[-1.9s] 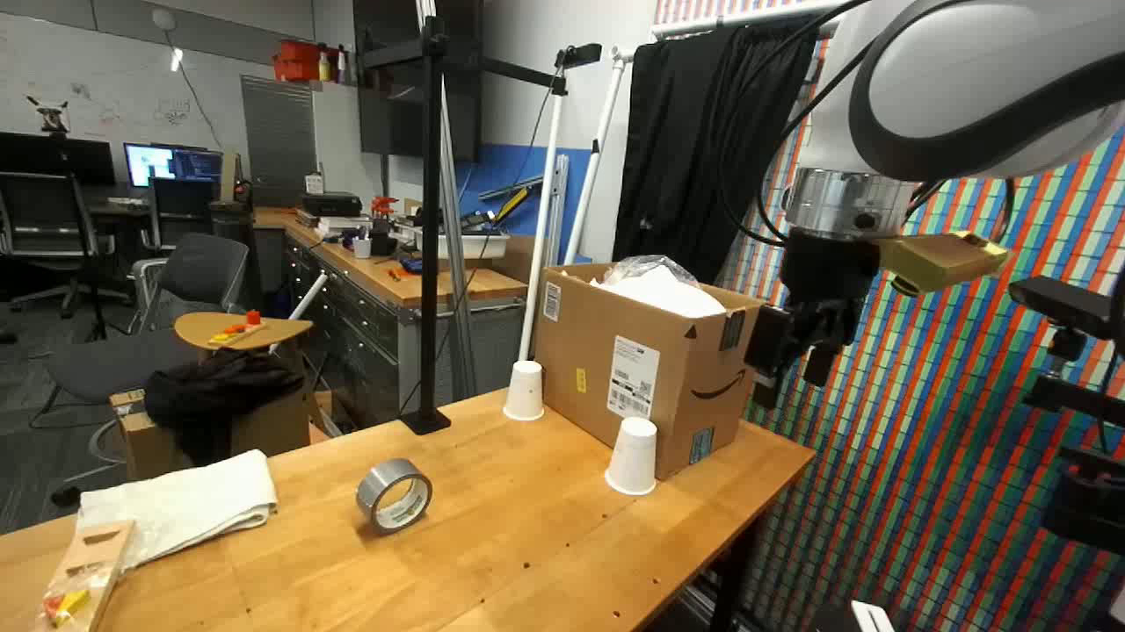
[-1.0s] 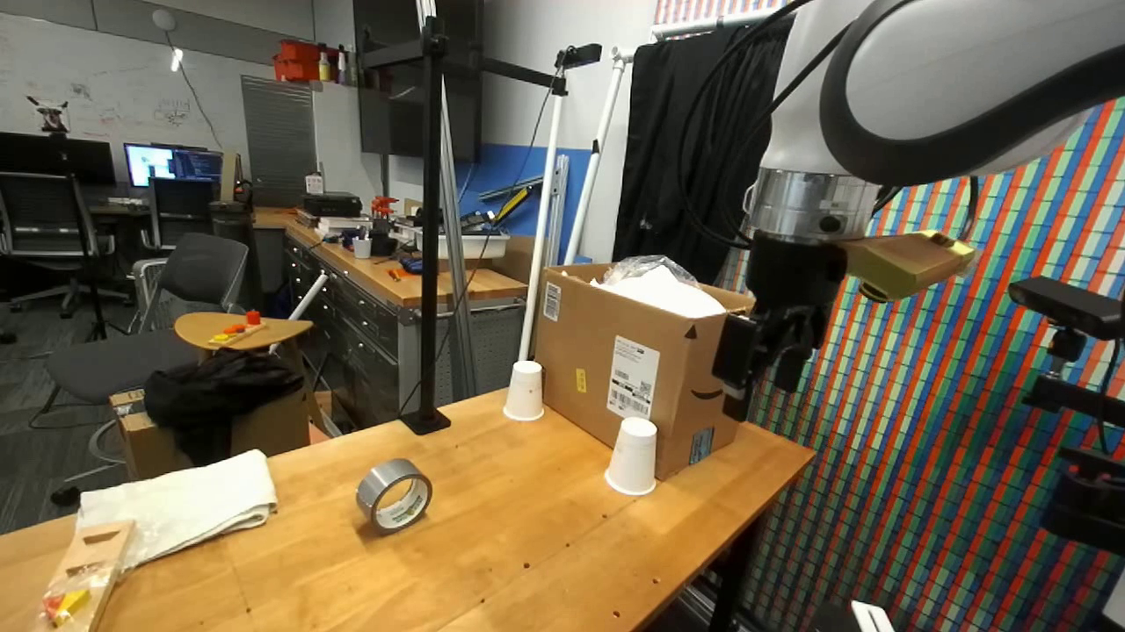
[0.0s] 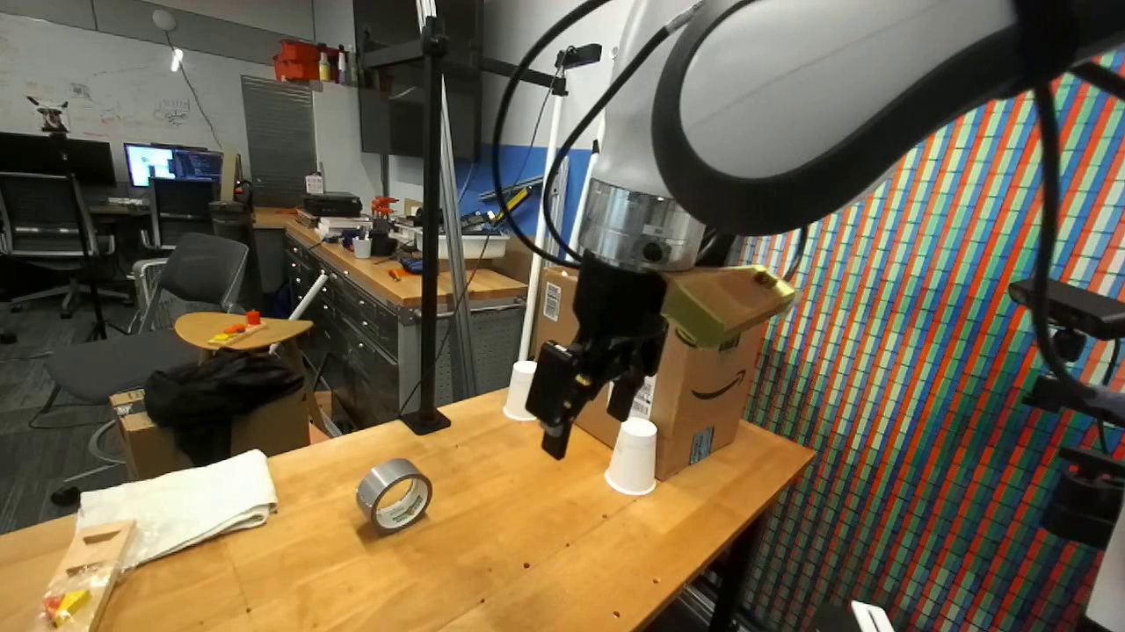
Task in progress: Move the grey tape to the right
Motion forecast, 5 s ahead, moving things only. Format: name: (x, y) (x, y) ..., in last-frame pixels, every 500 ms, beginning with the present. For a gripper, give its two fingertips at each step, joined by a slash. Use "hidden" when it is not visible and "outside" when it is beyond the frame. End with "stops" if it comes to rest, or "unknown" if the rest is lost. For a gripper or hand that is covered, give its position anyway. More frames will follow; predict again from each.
gripper: (614, 415)/(556, 450) (516, 426)/(451, 469) (425, 440)/(356, 490) (365, 430)/(292, 477) (317, 437)/(237, 480) (317, 449)/(243, 488) (338, 467)/(271, 506) (361, 484)/(297, 523) (362, 507)/(296, 549) (363, 514)/(297, 557) (352, 514)/(283, 553)

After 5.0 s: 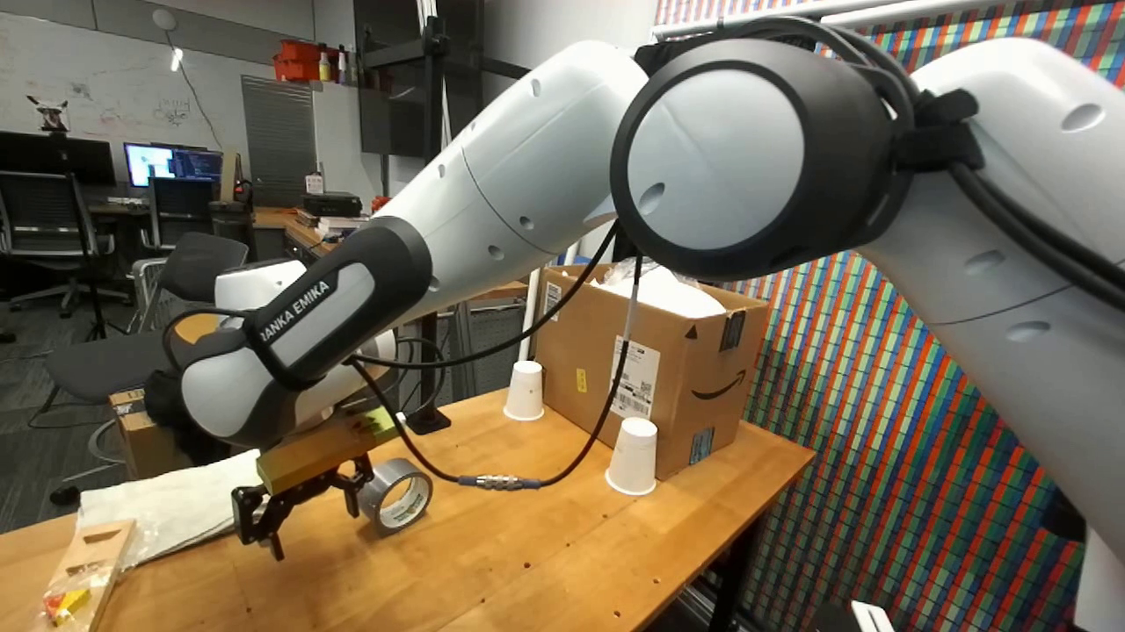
grey duct tape roll: (394, 495) (395, 495) (413, 488) (414, 486) (426, 482) (439, 477) (461, 467) (491, 456) (506, 451) stops
gripper: (352, 514)/(283, 553) (354, 504)/(286, 540) (379, 491)/(317, 525) (368, 496)/(304, 532) (378, 499)/(315, 534) (406, 484)/(348, 515) (409, 486)/(351, 517) (411, 488)/(354, 520) (433, 478)/(379, 507) (457, 469)/(407, 495) (470, 466)/(421, 491)

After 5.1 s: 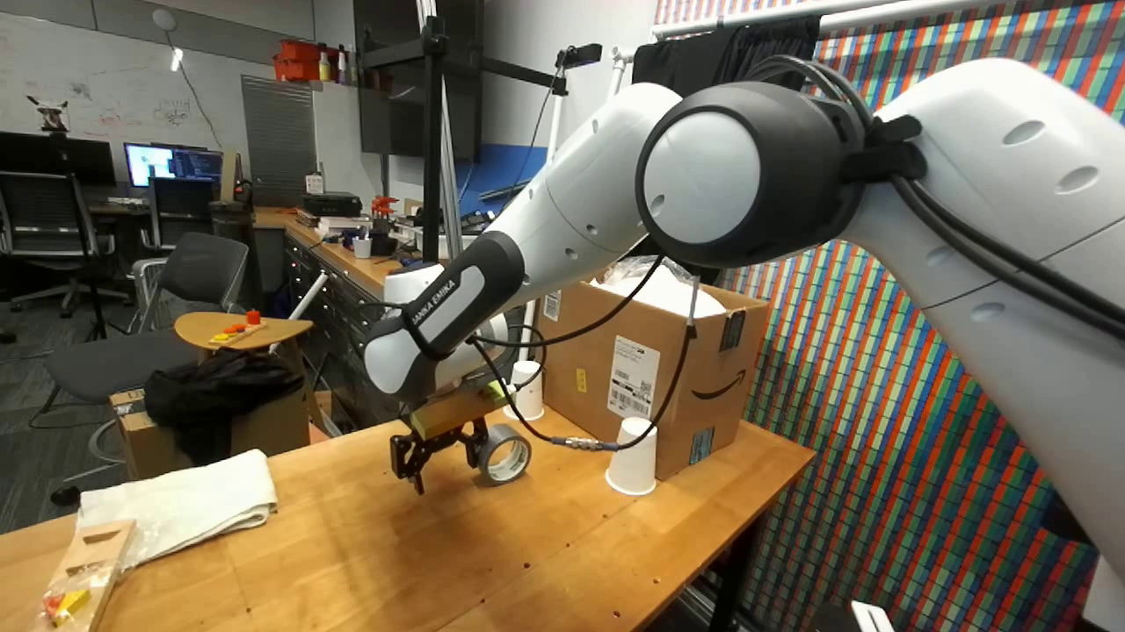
grey duct tape roll: (503, 455) (509, 451) (517, 449) (513, 451) (512, 451) (512, 451) (519, 448) (534, 442) (558, 430) (570, 425) (572, 424)
gripper: (471, 466)/(423, 491) (481, 460)/(434, 484) (494, 460)/(447, 484) (497, 467)/(450, 493) (495, 466)/(448, 492) (490, 462)/(444, 487) (495, 461)/(451, 488) (511, 453)/(470, 478) (532, 440)/(494, 463) (553, 430)/(518, 453) (554, 435)/(520, 458)

